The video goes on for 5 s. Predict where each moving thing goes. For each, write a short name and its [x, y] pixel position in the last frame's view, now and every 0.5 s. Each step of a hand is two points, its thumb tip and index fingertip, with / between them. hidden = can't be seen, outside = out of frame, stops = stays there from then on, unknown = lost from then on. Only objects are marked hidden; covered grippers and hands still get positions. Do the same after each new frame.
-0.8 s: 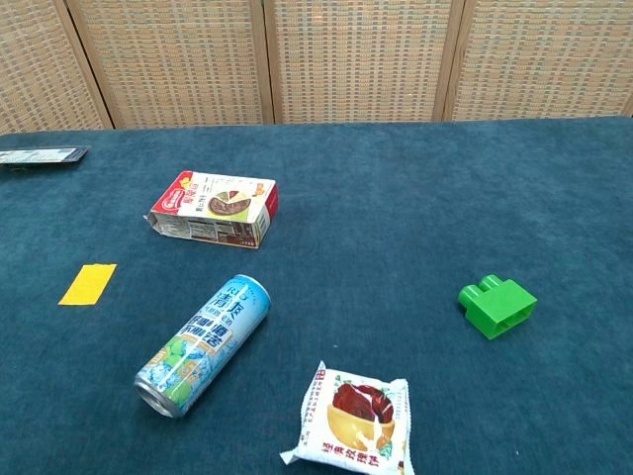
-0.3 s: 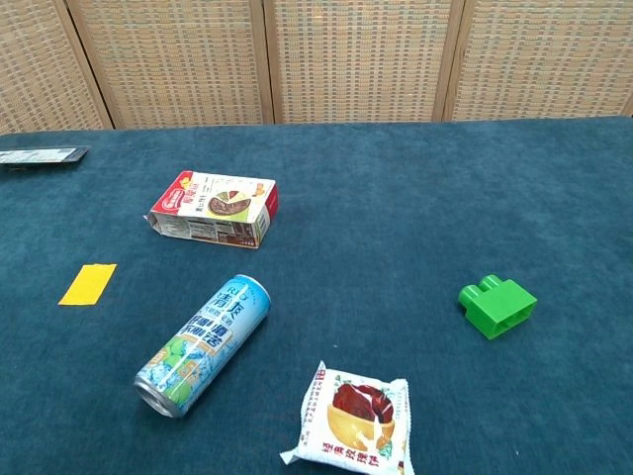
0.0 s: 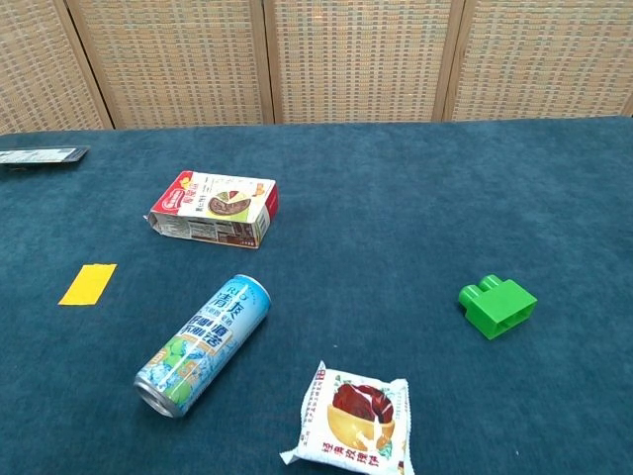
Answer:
five-fingered robot hand: outside outside outside outside [50, 291]/[90, 204] [68, 302]/[109, 219] [71, 306]/[112, 224] [78, 304]/[118, 225] [78, 275]/[116, 208] [76, 274]/[113, 207] [77, 293]/[116, 223]

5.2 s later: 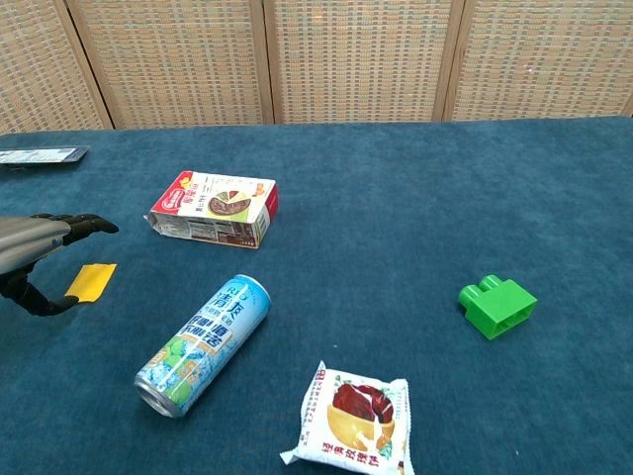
yellow tape strip: [88, 284] [88, 284] [88, 284] [91, 281] [90, 280] [88, 279] [87, 277] [85, 271] [82, 260] [82, 250] [85, 235]
five-fingered robot hand: [77, 299]/[118, 230] [78, 303]/[120, 235] [77, 305]/[118, 238] [83, 296]/[119, 247] [86, 294]/[112, 266] [82, 292]/[83, 286] [80, 287]/[81, 280] [78, 273]/[79, 265] [74, 252]/[75, 246] [75, 235]/[75, 230] [74, 211]/[73, 208]

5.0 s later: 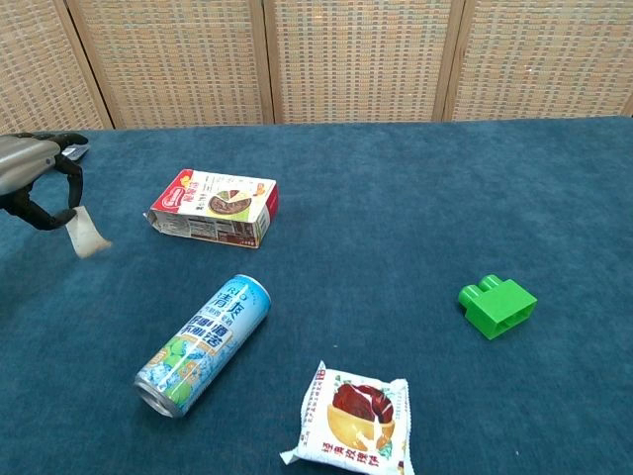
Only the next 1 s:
yellow tape strip: [85, 235] [83, 213] [3, 269]
five-fingered robot hand: [74, 211]/[73, 208] [68, 200]/[90, 145] outside

